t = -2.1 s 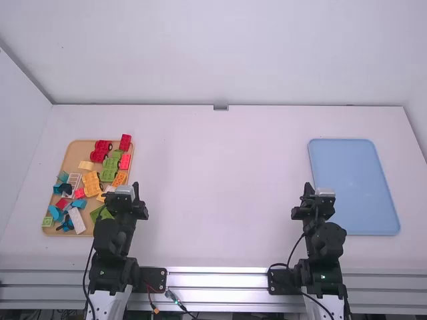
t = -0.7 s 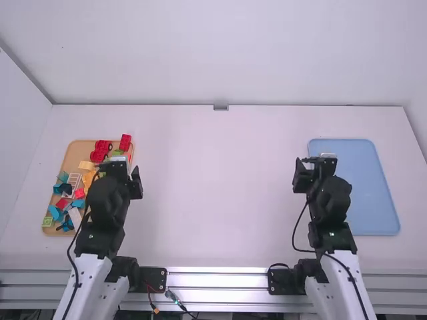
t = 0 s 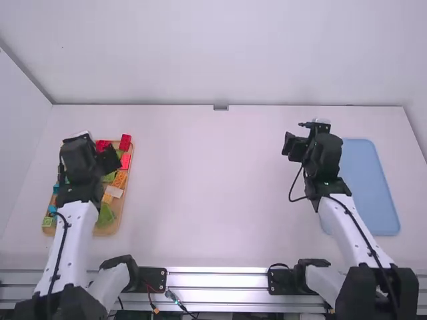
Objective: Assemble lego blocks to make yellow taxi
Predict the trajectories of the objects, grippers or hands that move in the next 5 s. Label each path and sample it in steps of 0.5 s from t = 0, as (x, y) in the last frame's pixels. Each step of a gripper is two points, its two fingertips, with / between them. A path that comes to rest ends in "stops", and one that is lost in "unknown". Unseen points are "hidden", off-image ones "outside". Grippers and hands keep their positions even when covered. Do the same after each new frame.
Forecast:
robot's left gripper: (85, 161)/(111, 150) (59, 177)/(88, 161) (72, 179)/(98, 171) (86, 186)/(103, 181) (81, 188)/(102, 182) (76, 195)/(98, 187) (82, 192)/(103, 186) (82, 194)/(103, 185) (83, 190)/(103, 180) (86, 190)/(103, 181) (88, 192)/(104, 184)
robot's right gripper: (287, 133)/(312, 136) (282, 126)/(310, 130) (282, 125)/(310, 129) (282, 124)/(310, 128) (282, 124)/(310, 128) (282, 124)/(310, 128) (279, 123)/(306, 126) stops

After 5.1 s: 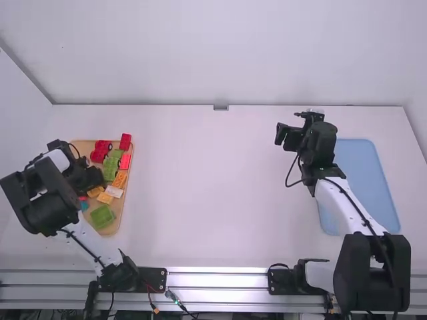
yellow wheeled car base: (93, 185) (92, 185) (92, 185) (97, 164) (149, 158) (211, 178) (217, 191) (217, 193) (216, 198) stops
robot's left gripper: (88, 193)/(105, 185) (87, 194)/(106, 185) (89, 191)/(104, 185) (86, 183)/(101, 176) (153, 157)/(167, 164) (207, 182)/(211, 197) (210, 187)/(211, 202) (209, 188)/(211, 202) (210, 189)/(210, 211) (199, 179)/(203, 203) (128, 134)/(150, 149)
robot's right gripper: (278, 124)/(305, 127) (278, 124)/(305, 127) (278, 124)/(305, 127) (278, 124)/(305, 127) (278, 123)/(305, 126) (278, 125)/(305, 127) (266, 140)/(291, 132) (260, 144)/(284, 132) stops

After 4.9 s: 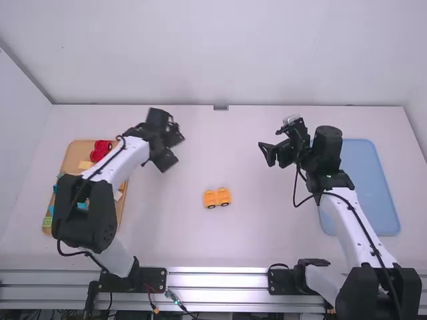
light yellow brick: (86, 165) hidden (86, 165) (86, 165) (86, 165) (86, 165) (86, 165) (86, 166) (86, 166) (87, 160) (88, 155)
robot's left gripper: (150, 141)/(167, 161) (70, 138)/(99, 130) (79, 149)/(102, 134) (69, 168)/(86, 148) (74, 169)/(84, 154) (78, 172)/(85, 156) (81, 174)/(88, 159) (82, 172)/(87, 161) (83, 171)/(86, 164) (74, 163)/(79, 157) (97, 154)/(103, 150)

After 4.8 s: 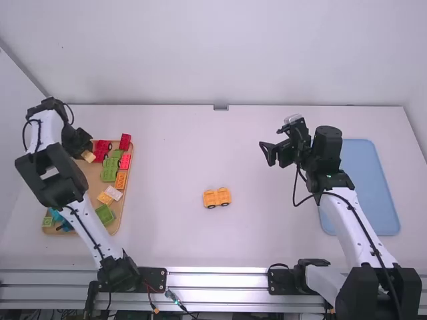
light yellow brick: (88, 155) hidden hidden (182, 194) (186, 199) stops
robot's left gripper: (85, 158)/(91, 152) (138, 162)/(145, 164) (179, 187)/(179, 195) (185, 192)/(185, 199) (190, 193)/(187, 209) (188, 180)/(189, 204) (188, 175)/(188, 201) (186, 180)/(190, 205) (189, 186)/(189, 211) (184, 186)/(185, 210) (186, 188)/(187, 208)
robot's right gripper: (260, 143)/(284, 131) (256, 142)/(280, 129) (256, 146)/(279, 133) (256, 146)/(279, 133) (256, 146)/(279, 133) (256, 146)/(279, 133) (256, 146)/(279, 133) (236, 163)/(252, 143) (228, 184)/(232, 159) (223, 201)/(223, 177) (223, 202)/(222, 178)

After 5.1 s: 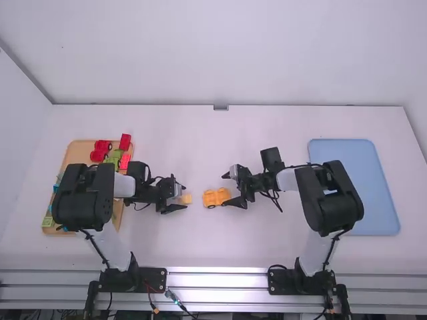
light yellow brick: (185, 199) (185, 199) (185, 198) (185, 197) (191, 197) (195, 198) (195, 199) (195, 199) (195, 197) (195, 194) (197, 190)
robot's left gripper: (186, 189)/(187, 207) (187, 195)/(187, 206) (188, 196)/(188, 204) (188, 196)/(188, 203) (193, 191)/(193, 200) (201, 184)/(201, 201) (197, 182)/(201, 203) (194, 188)/(199, 209) (198, 192)/(200, 202) (199, 191)/(201, 199) (200, 186)/(202, 193)
robot's right gripper: (223, 203)/(222, 178) (223, 203)/(222, 178) (223, 203)/(222, 178) (223, 207)/(221, 182) (221, 209)/(220, 184) (216, 208)/(214, 185) (216, 205)/(214, 187) (216, 205)/(215, 188) (216, 205)/(215, 189) (219, 202)/(218, 186) (219, 201)/(219, 186)

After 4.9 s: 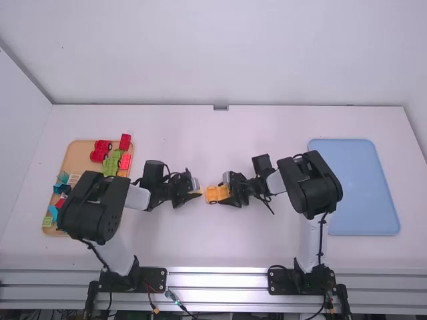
light yellow brick: (195, 191) (201, 185) (209, 189) stops
robot's left gripper: (199, 187)/(201, 194) (205, 183)/(206, 191) (213, 186)/(213, 194) (213, 186)/(213, 193) (216, 189)/(216, 196) (216, 187)/(217, 194) (216, 187)/(216, 195) (216, 187)/(216, 194) (215, 182)/(215, 196) (213, 181)/(214, 188) (215, 189)/(215, 189)

